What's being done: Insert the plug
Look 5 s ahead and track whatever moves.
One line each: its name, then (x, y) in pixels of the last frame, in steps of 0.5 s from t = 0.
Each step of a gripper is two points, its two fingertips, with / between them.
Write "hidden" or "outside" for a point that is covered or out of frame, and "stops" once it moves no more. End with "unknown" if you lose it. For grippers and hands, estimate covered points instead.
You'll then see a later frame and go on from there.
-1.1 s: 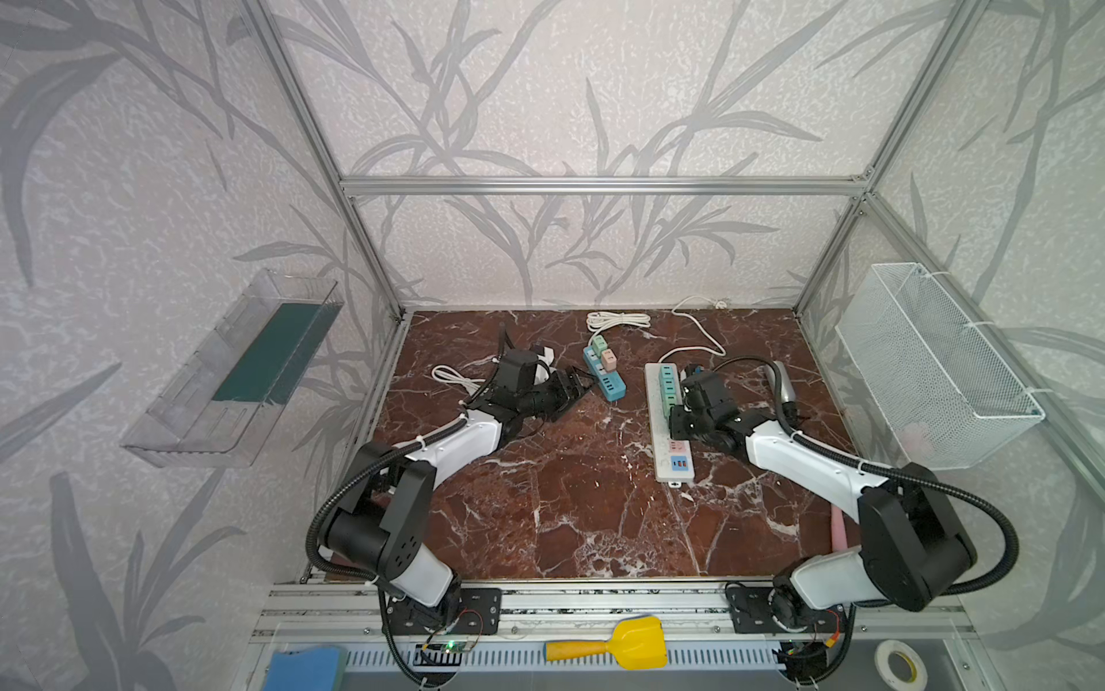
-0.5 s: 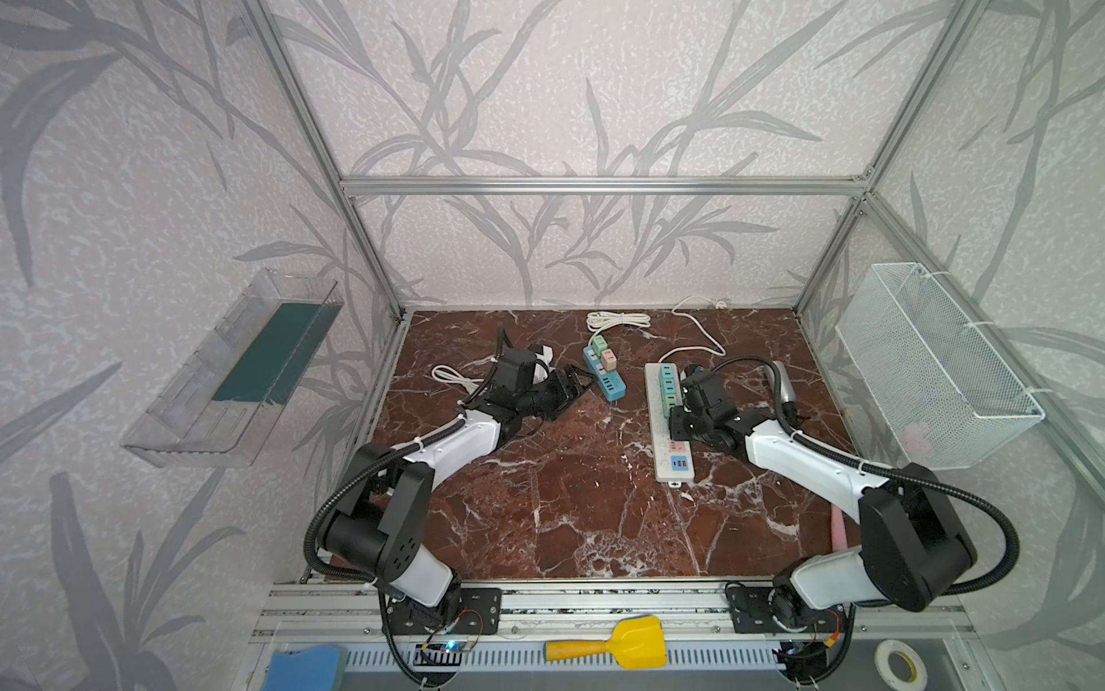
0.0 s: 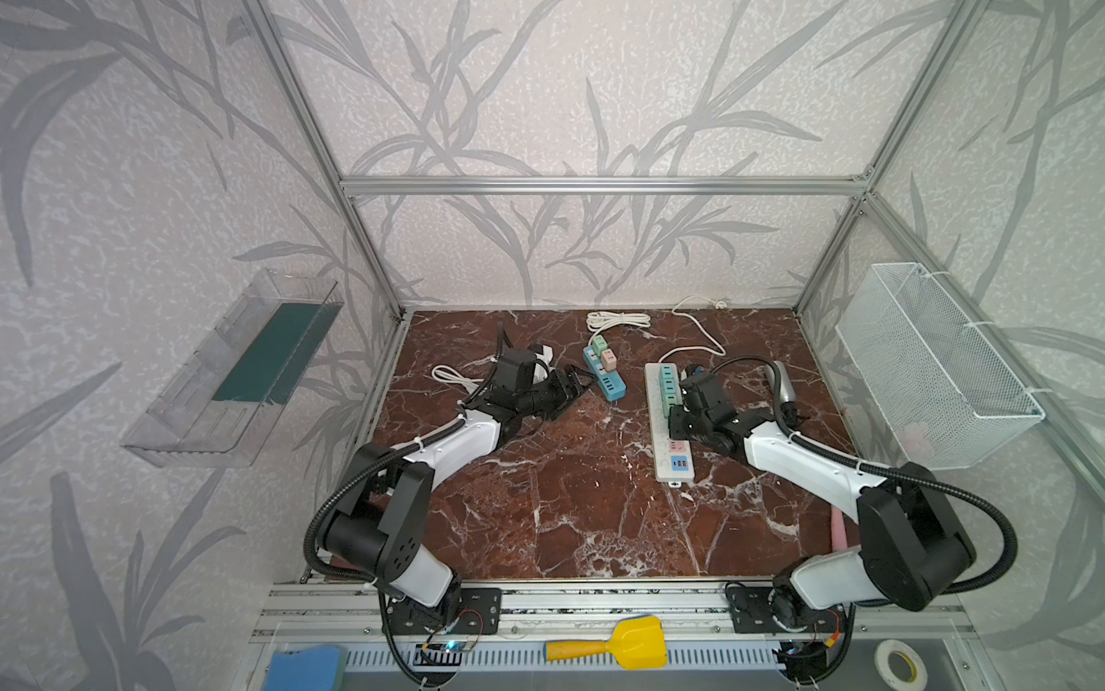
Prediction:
robot's left gripper: (577, 396)/(596, 378) (576, 396)/(595, 377) (575, 394)/(593, 376) (575, 390)/(593, 371) (573, 382)/(592, 365) (571, 381)/(590, 363) (569, 378)/(587, 361) (568, 378)/(587, 361) (567, 377)/(586, 360) (550, 365)/(574, 355) (532, 359)/(563, 353)
robot's right gripper: (673, 418)/(685, 418) (670, 420)/(682, 420) (669, 421)/(680, 422) (665, 429)/(688, 429) (666, 411)/(700, 410) (668, 398)/(701, 395) (670, 413)/(702, 410) (675, 413)/(706, 411) (674, 414)/(704, 413) (677, 392)/(708, 392) (686, 386)/(719, 385)

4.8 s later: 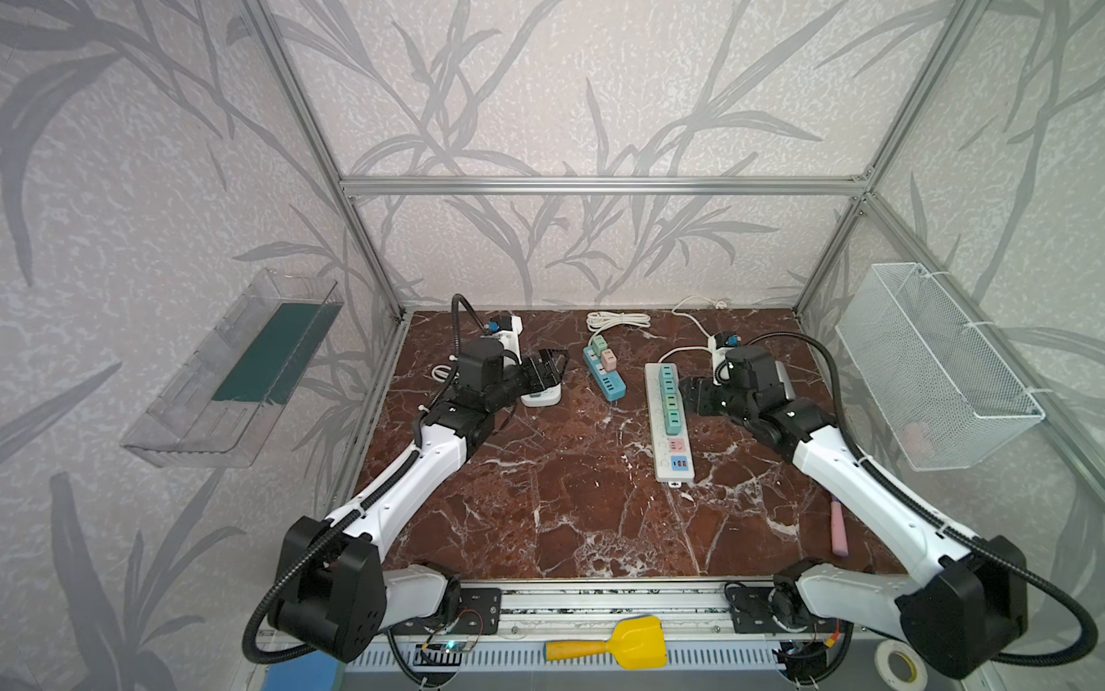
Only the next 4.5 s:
robot's left gripper: (539, 361)/(568, 353) (503, 348)/(545, 344) (454, 396)/(501, 392) (444, 410)/(487, 408) (433, 401)/(476, 395) stops
robot's right gripper: (681, 385)/(712, 385) (689, 394)/(734, 391) (727, 404)/(774, 402) (717, 410)/(761, 405) (709, 416)/(751, 412) (713, 394)/(756, 392) stops

